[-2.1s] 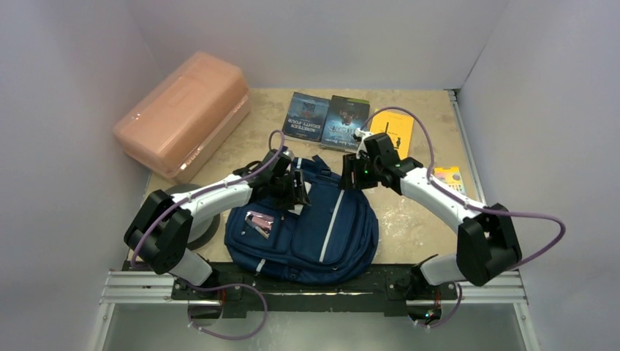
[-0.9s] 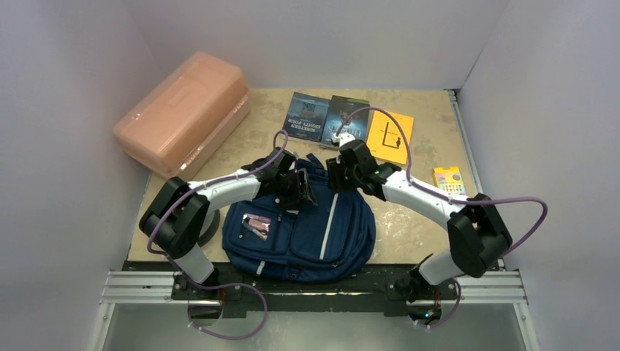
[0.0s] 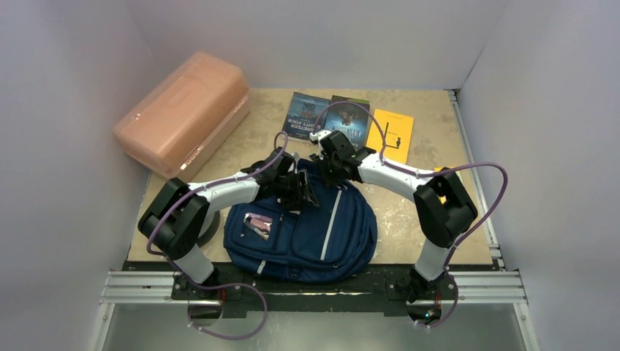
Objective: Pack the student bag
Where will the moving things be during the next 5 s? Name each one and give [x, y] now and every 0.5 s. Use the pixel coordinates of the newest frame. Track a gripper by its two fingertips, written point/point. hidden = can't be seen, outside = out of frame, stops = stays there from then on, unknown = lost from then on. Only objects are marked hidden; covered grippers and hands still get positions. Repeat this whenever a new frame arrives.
robot's right gripper: [325, 183]/[331, 179] [326, 183]/[333, 180] [331, 180]/[338, 177] [328, 183]/[336, 179] [336, 179]/[340, 178] [337, 174]/[348, 170] [336, 181]/[339, 180] [338, 181]/[342, 179] [341, 183]/[343, 183] [360, 183]/[360, 183] [364, 190]/[365, 190]

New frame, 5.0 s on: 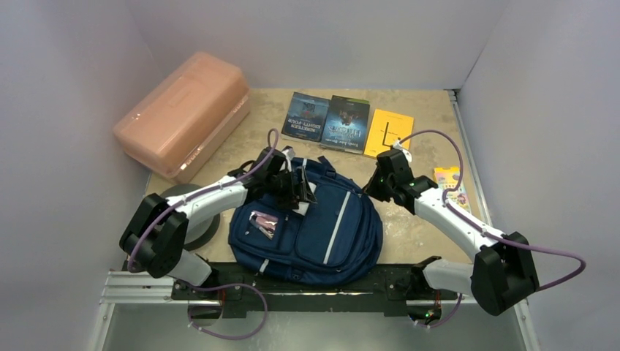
robot's left gripper: [299, 207]/[316, 202] [319, 205]/[331, 200] [312, 196]/[325, 190] [317, 204]/[332, 203] [327, 209]/[338, 204] [332, 194]/[342, 189] [336, 198]/[345, 192] [322, 199]/[342, 199] [344, 218]/[355, 219] [343, 197]/[345, 196] [331, 196]/[346, 192]
robot's right gripper: [365, 190]/[365, 190] [373, 191]/[373, 191] [370, 211]/[370, 211] [364, 222]/[364, 222] [360, 208]/[360, 208] [349, 242]/[350, 242] [336, 255]/[336, 255] [338, 252]/[338, 252] [345, 250]/[345, 250] [351, 258]/[352, 258] [341, 249]/[355, 253]

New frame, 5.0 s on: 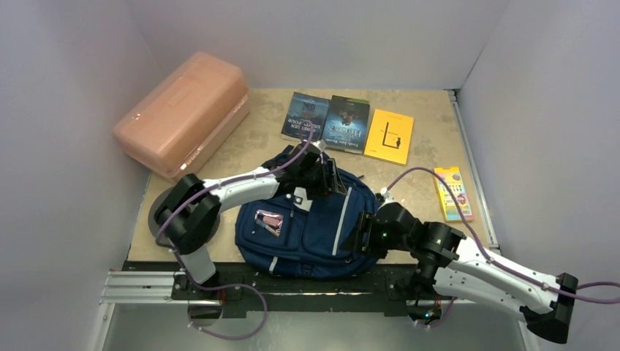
navy blue backpack: [307, 217] [309, 216] [310, 215] [300, 213] [300, 211] [299, 210] [300, 207] [299, 205] [298, 203] stops
robot's left gripper: [330, 197]/[346, 193] [338, 219]/[355, 223] [351, 221]/[357, 223] [341, 203]/[342, 203] [340, 197]/[341, 197] [337, 194]/[339, 195] [337, 188]/[339, 189] [336, 186]/[337, 186] stops
robot's right gripper: [341, 246]/[355, 250] [374, 204]/[391, 212] [387, 208]/[405, 215] [355, 229]/[368, 229] [344, 228]/[351, 226] [339, 238]/[339, 238] [340, 243]/[340, 243] [340, 223]/[347, 222] [337, 221]/[343, 219] [337, 216]/[346, 213] [333, 219]/[341, 215]

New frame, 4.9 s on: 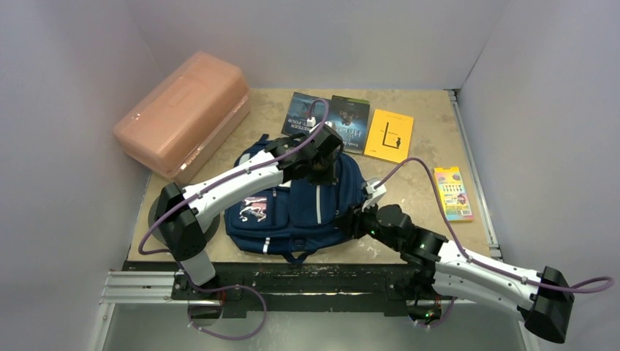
navy blue backpack: [294, 200] [294, 198] [294, 197] [296, 198] [300, 201] [303, 206] [304, 205] stops
robot's left gripper: [333, 183]/[335, 182] [333, 183]/[334, 183] [333, 180]/[334, 180] [331, 179]/[332, 179] [335, 183]/[336, 183] [334, 187]/[336, 188] [303, 187]/[328, 194] [324, 240]/[343, 246] [324, 232]/[338, 233] [324, 227]/[334, 227] [328, 226]/[329, 226]
robot's right gripper: [333, 219]/[342, 215] [326, 221]/[338, 214] [329, 214]/[334, 212] [330, 215]/[330, 215] [324, 204]/[337, 199] [322, 206]/[329, 204] [323, 207]/[323, 207] [327, 204]/[327, 204] stops

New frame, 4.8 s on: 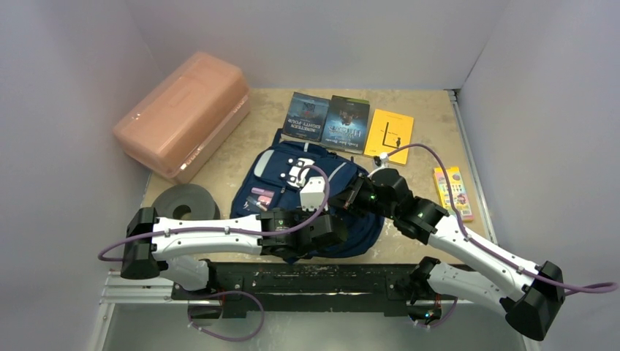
colorful yellow crayon box: [452, 193] [452, 193] [452, 193] [452, 193] [452, 193] [452, 193] [444, 192] [429, 190] [414, 189] stops
robot's left gripper: [329, 225]/[330, 225] [316, 235]/[317, 235] [297, 239]/[302, 239] [300, 235]/[323, 243] [297, 221]/[320, 231] [289, 220]/[311, 232] [279, 221]/[301, 235] [276, 218]/[297, 232] [282, 218]/[303, 232] [341, 195]/[363, 206] [376, 178]/[401, 192]
robot's right gripper: [328, 201]/[328, 201] [330, 199]/[331, 200] [327, 200]/[327, 200] [327, 206]/[331, 205] [341, 187]/[367, 187] [414, 151]/[438, 170] [459, 166]/[475, 189] [451, 176]/[471, 194] [405, 170]/[425, 186] [412, 180]/[429, 197] [405, 177]/[421, 194]

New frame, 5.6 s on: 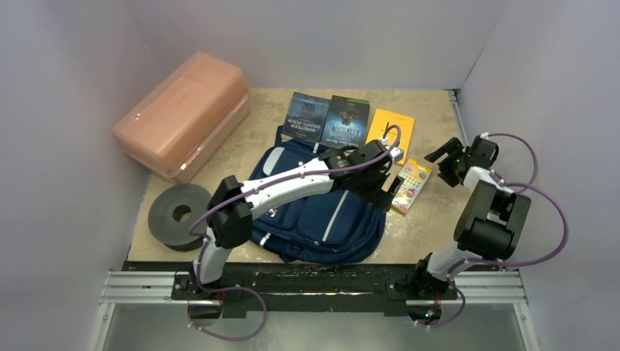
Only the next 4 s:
colorful yellow crayon box: [409, 186] [407, 186] [405, 186] [412, 183] [398, 163] [358, 153] [339, 160] [336, 166] [330, 174]
robot's left gripper: [365, 194]/[389, 209] [338, 200]/[359, 219] [337, 206]/[357, 225] [337, 207]/[357, 224] [322, 183]/[344, 191] [296, 160]/[314, 167] [322, 156]/[327, 166] [326, 159]/[327, 160] [321, 170]/[322, 170]
robot's right gripper: [427, 157]/[439, 173] [424, 162]/[431, 171] [424, 166]/[425, 169] [431, 158]/[431, 158] [410, 125]/[410, 125] [360, 120]/[360, 120] [349, 121]/[349, 121] [346, 124]/[346, 124] [343, 143]/[348, 147]

